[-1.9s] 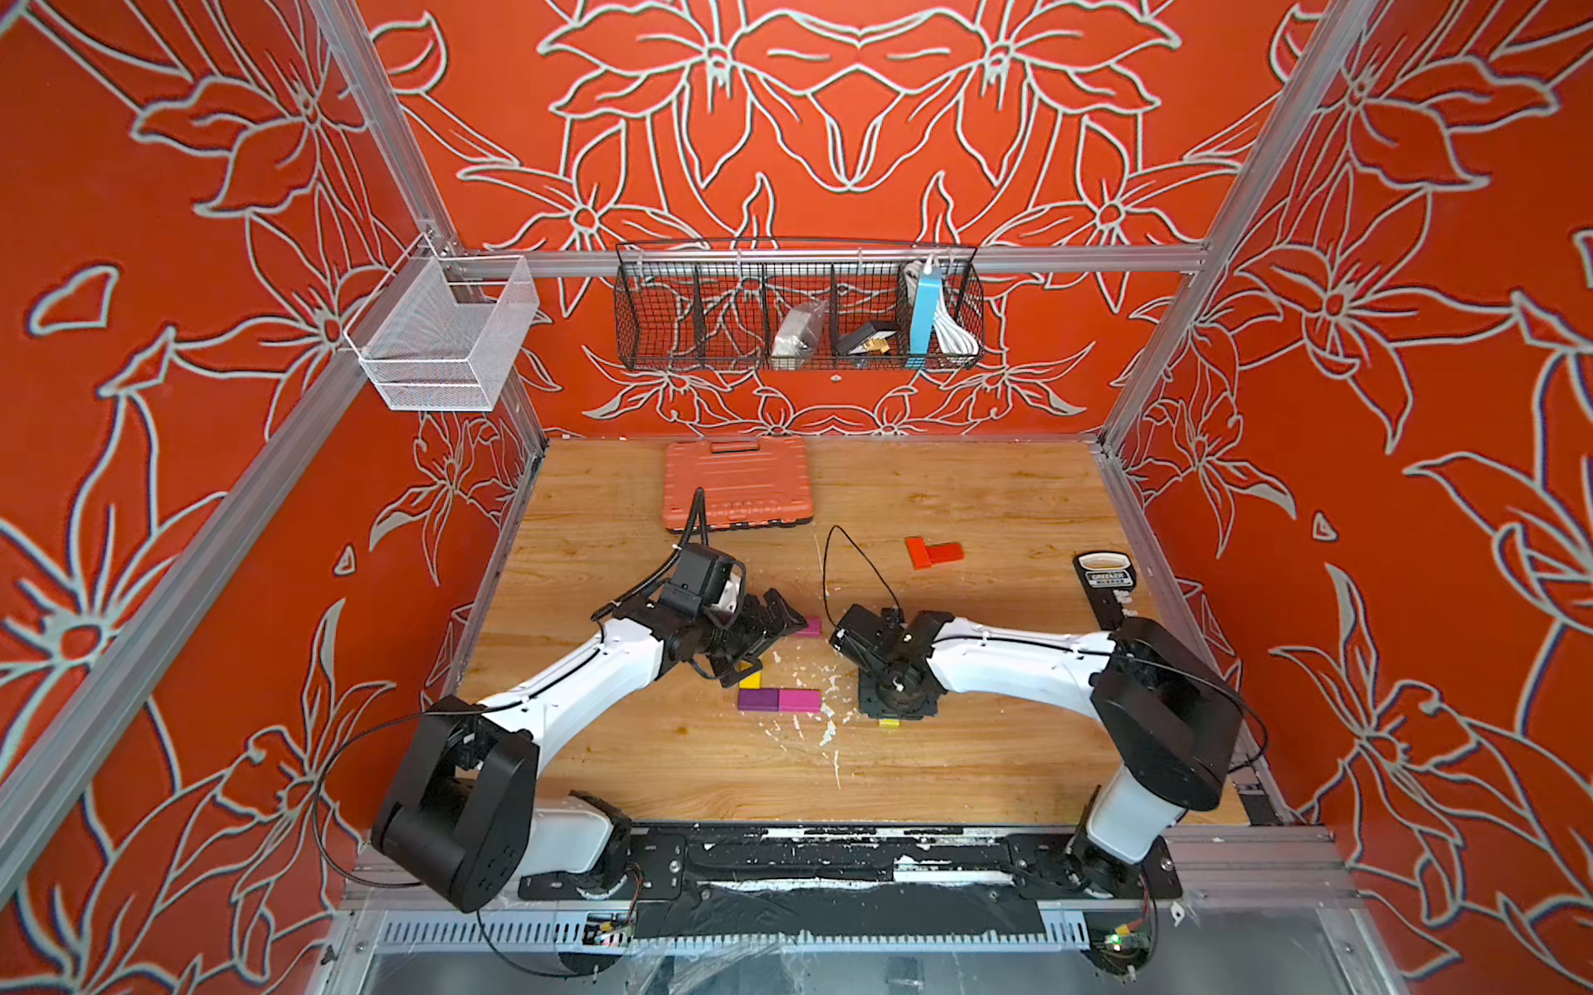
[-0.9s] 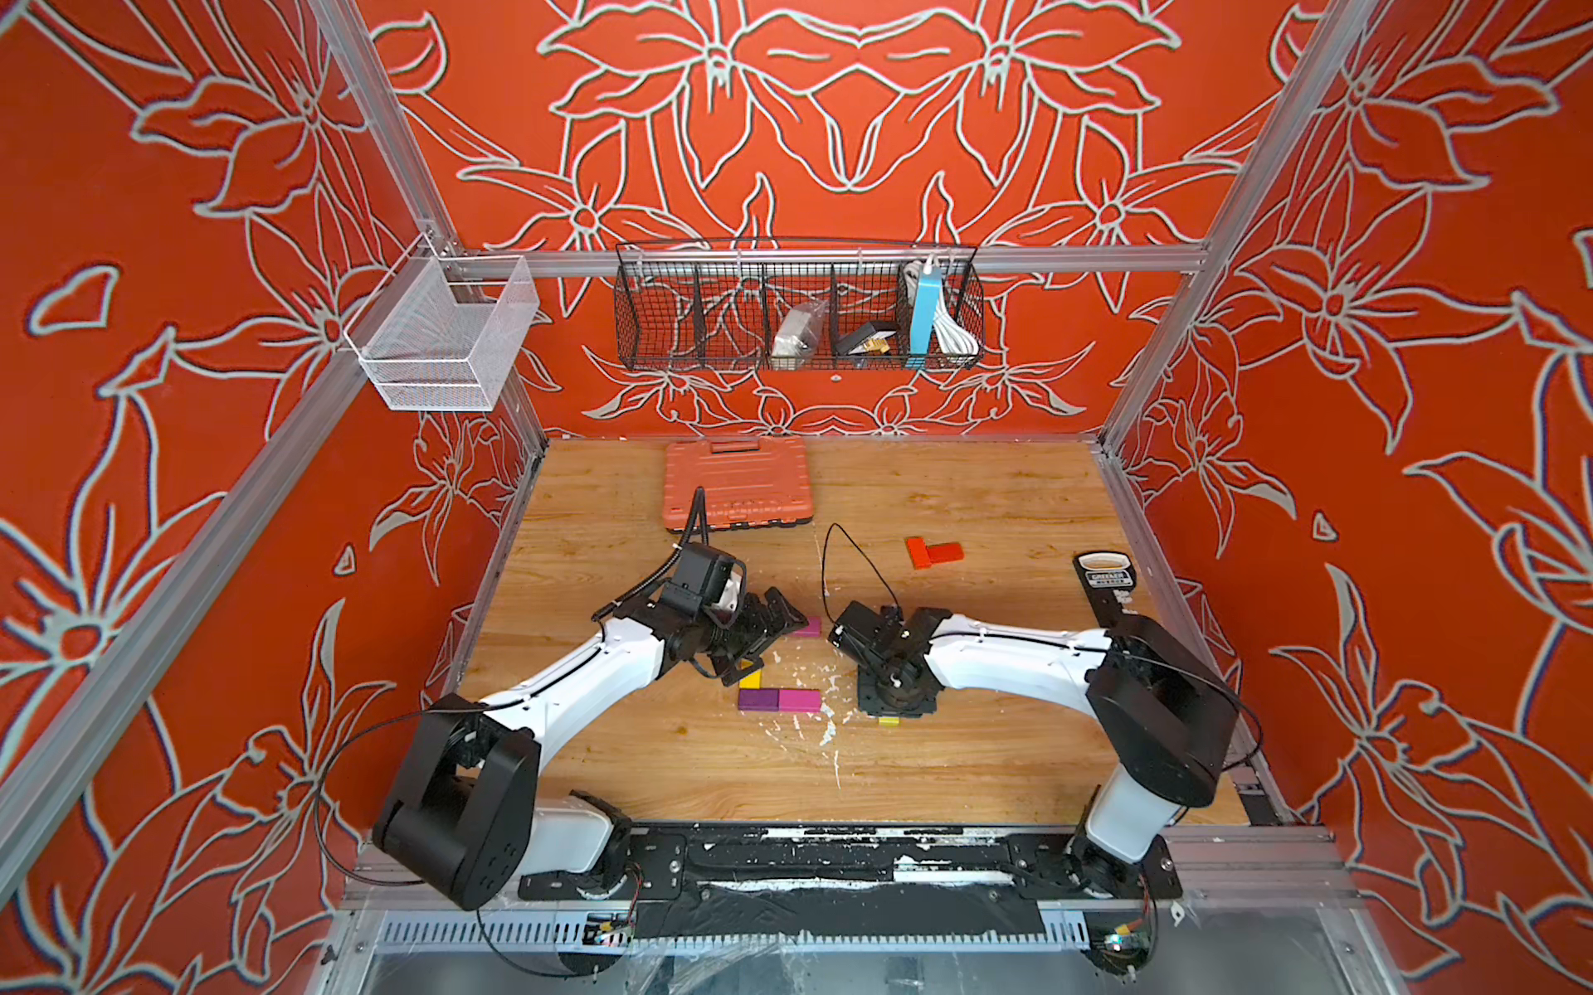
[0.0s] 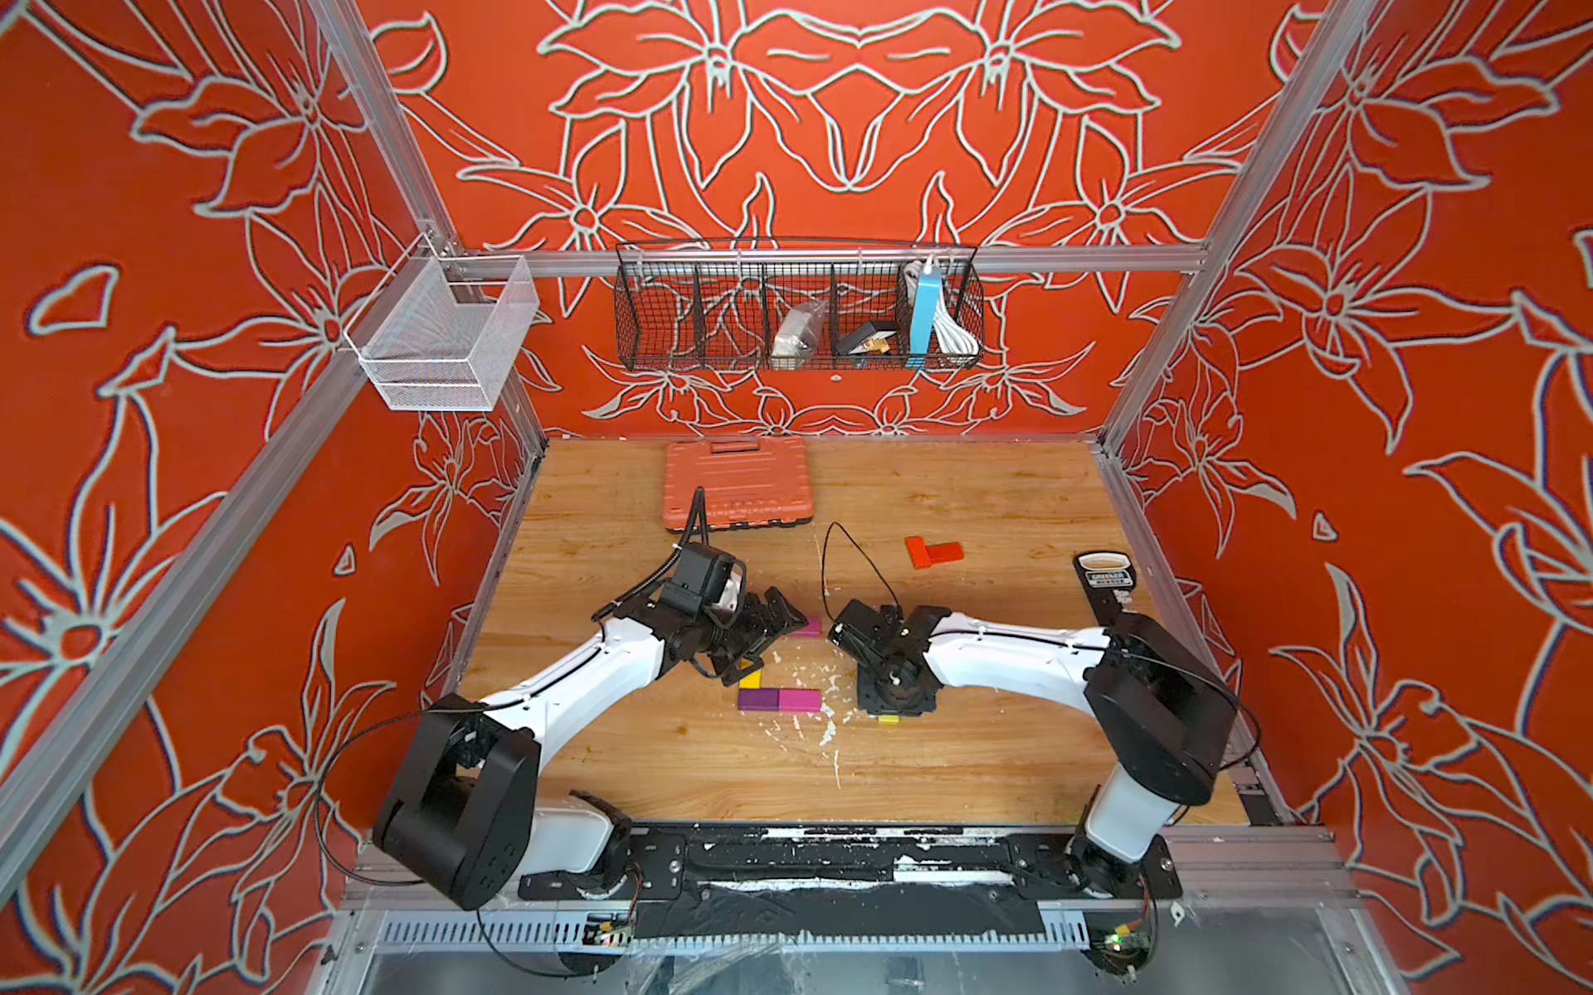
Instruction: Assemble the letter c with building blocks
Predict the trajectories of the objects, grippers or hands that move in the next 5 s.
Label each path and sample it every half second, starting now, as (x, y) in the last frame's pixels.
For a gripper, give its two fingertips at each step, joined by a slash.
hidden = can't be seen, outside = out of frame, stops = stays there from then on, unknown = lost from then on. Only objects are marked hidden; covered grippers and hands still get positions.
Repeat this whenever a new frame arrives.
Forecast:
left gripper: (747, 679)/(801, 624) (747, 679)/(801, 624) (747, 679)/(801, 624) (749, 656)/(809, 605) (757, 627)/(820, 587) (766, 614)/(831, 580) (772, 616)/(836, 581) (778, 619)/(840, 584) stops
right gripper: (866, 706)/(906, 709) (866, 706)/(906, 709) (864, 706)/(906, 709) (889, 651)/(947, 665) (908, 570)/(969, 584) (903, 531)/(958, 541) (892, 536)/(945, 545) (885, 543)/(940, 553) (888, 535)/(941, 543) (890, 535)/(942, 543) (890, 551)/(938, 557)

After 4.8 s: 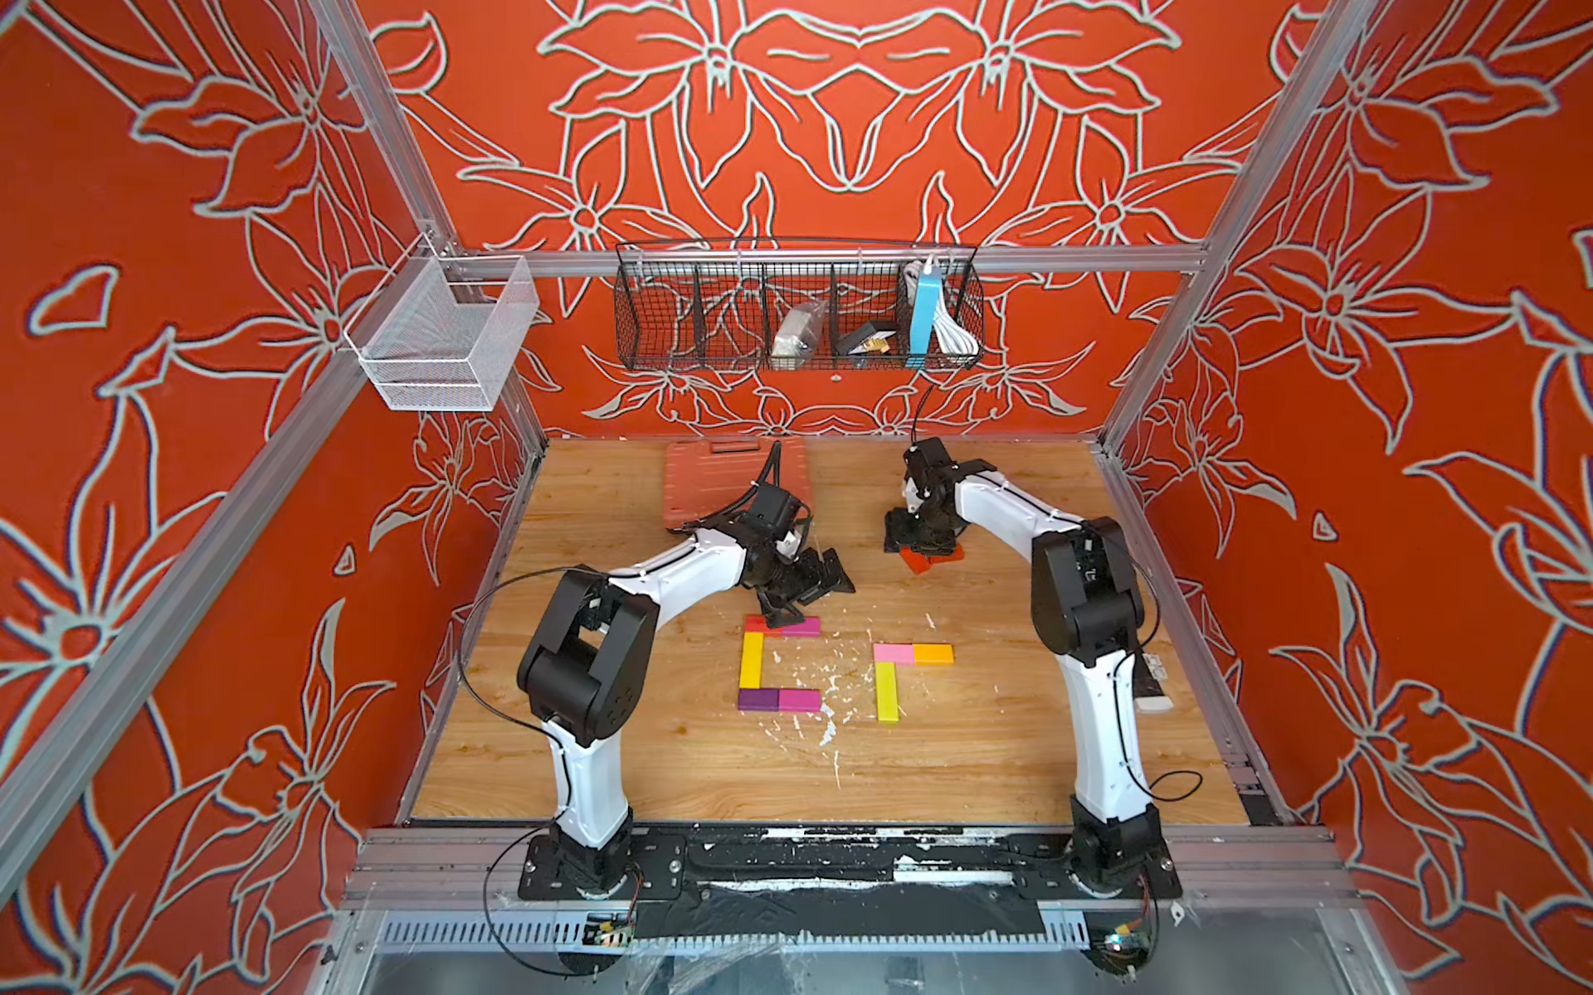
red block: (913, 557) (912, 559) (917, 570) (940, 633) (961, 706) hidden hidden hidden hidden hidden hidden
left gripper: (789, 622)/(851, 587) (791, 622)/(853, 587) (786, 621)/(849, 585) (768, 633)/(833, 593) (755, 659)/(823, 614) (756, 671)/(826, 625) stops
right gripper: (889, 547)/(941, 555) (893, 557)/(935, 561) (901, 572)/(937, 575) (924, 634)/(961, 640) (944, 714)/(979, 727) (930, 737)/(966, 751) (901, 751)/(943, 760) (879, 757)/(935, 755) (880, 748)/(944, 741) stops

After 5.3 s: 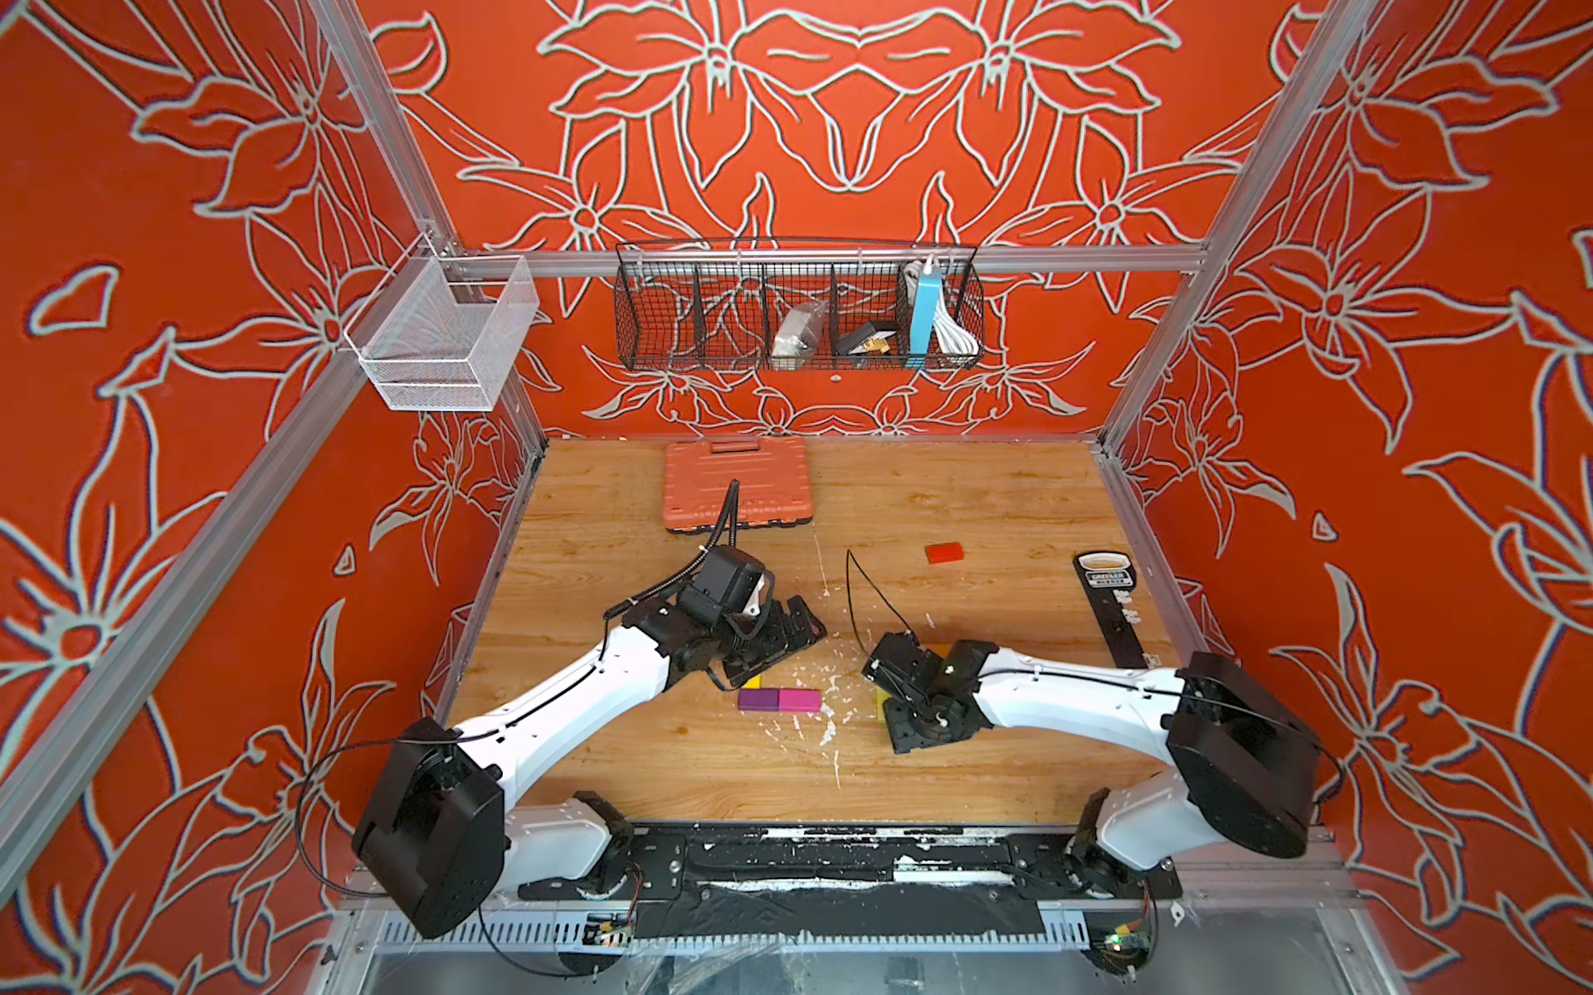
left gripper: (752, 679)/(824, 632) (759, 701)/(831, 652) (759, 721)/(826, 666) stops
right gripper: (896, 746)/(941, 739) (884, 749)/(929, 747) (873, 748)/(920, 749) (869, 747)/(919, 749) stops

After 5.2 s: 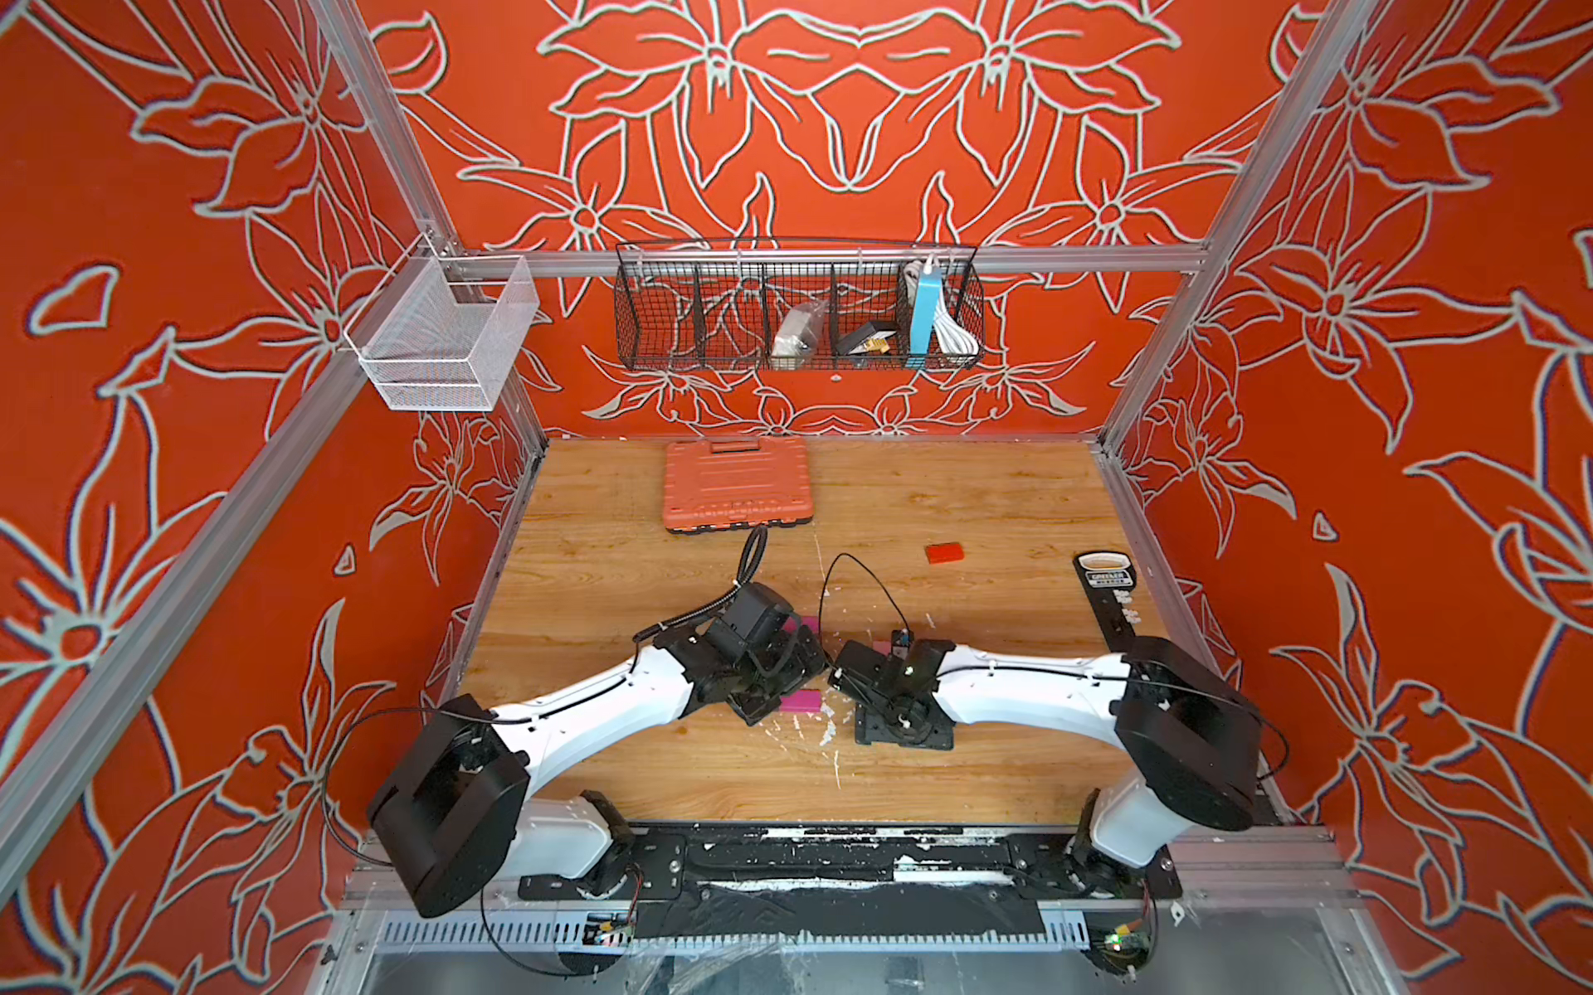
left gripper: (759, 719)/(826, 662) (754, 699)/(820, 644) (745, 656)/(808, 606) (755, 642)/(818, 597) (758, 643)/(822, 598) (759, 644)/(824, 599) (759, 652)/(820, 606) (762, 683)/(828, 634) (767, 708)/(838, 658) stops
right gripper: (859, 739)/(926, 744) (901, 688)/(970, 700) (932, 588)/(1001, 598) (913, 544)/(981, 543) (917, 549)/(978, 546) (922, 554)/(968, 550) (938, 573)/(982, 572) (944, 652)/(990, 652) (943, 718)/(990, 719) (936, 736)/(985, 738) (931, 740)/(987, 742)

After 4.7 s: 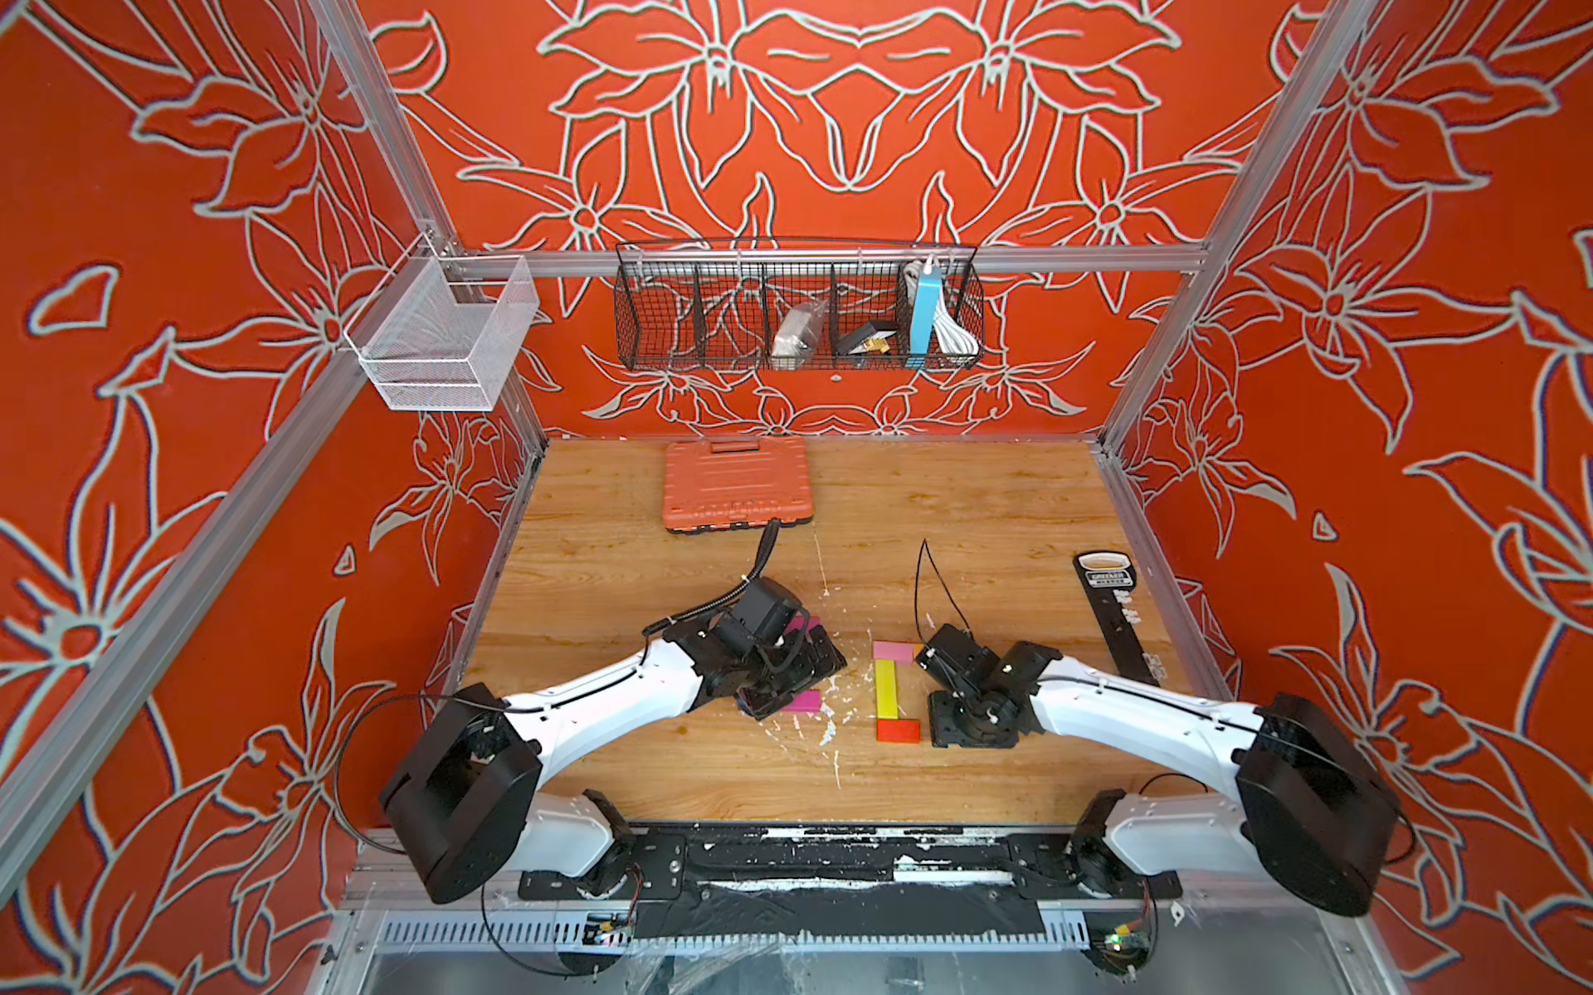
left gripper: (772, 714)/(844, 664) (773, 716)/(846, 664) (779, 718)/(849, 667) (789, 721)/(859, 672) (792, 721)/(864, 672) stops
right gripper: (933, 739)/(983, 741) (930, 741)/(990, 743) (933, 725)/(999, 741) (931, 721)/(998, 751) (926, 716)/(993, 746) (923, 716)/(991, 744) (922, 718)/(988, 745) (918, 718)/(984, 745) (921, 718)/(988, 745) (922, 709)/(989, 732) (906, 692)/(973, 706)

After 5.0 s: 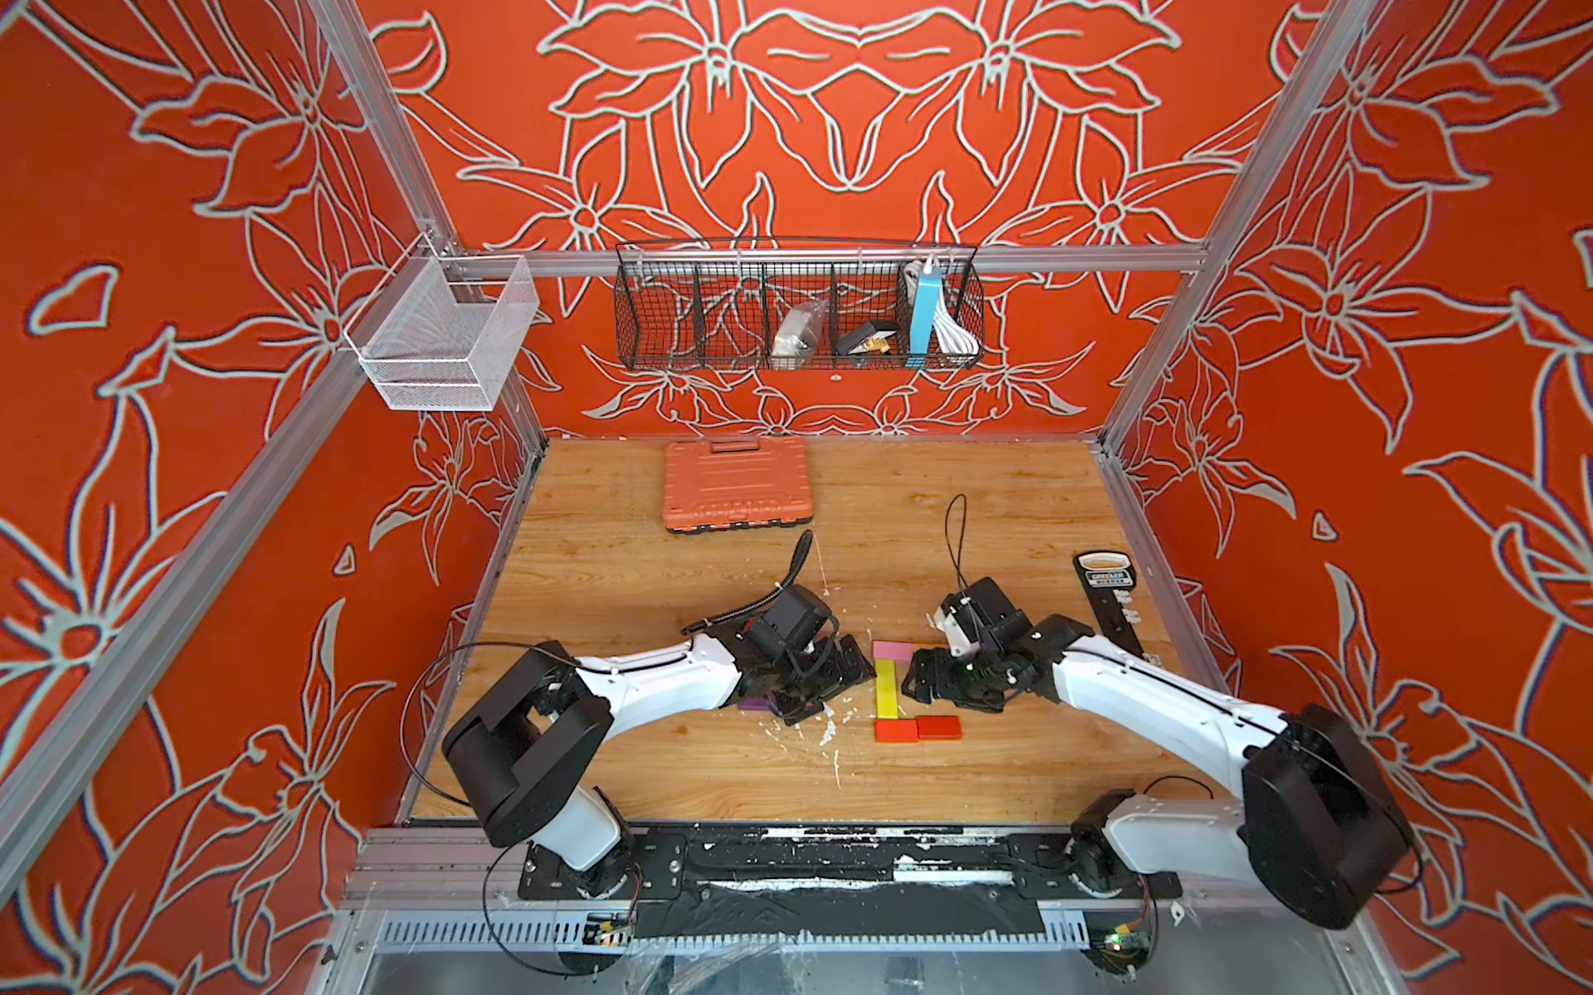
left gripper: (804, 721)/(871, 672) (804, 721)/(871, 672) (804, 721)/(871, 672) (804, 721)/(871, 672) (804, 721)/(871, 672) (807, 723)/(875, 673) (827, 734)/(899, 687) (844, 741)/(918, 696) stops
right gripper: (906, 692)/(973, 706) (891, 701)/(958, 711) (891, 701)/(956, 711) (891, 709)/(958, 719) (891, 711)/(959, 721) (896, 712)/(965, 723) (930, 713)/(1000, 732) (953, 715)/(1023, 740) stops

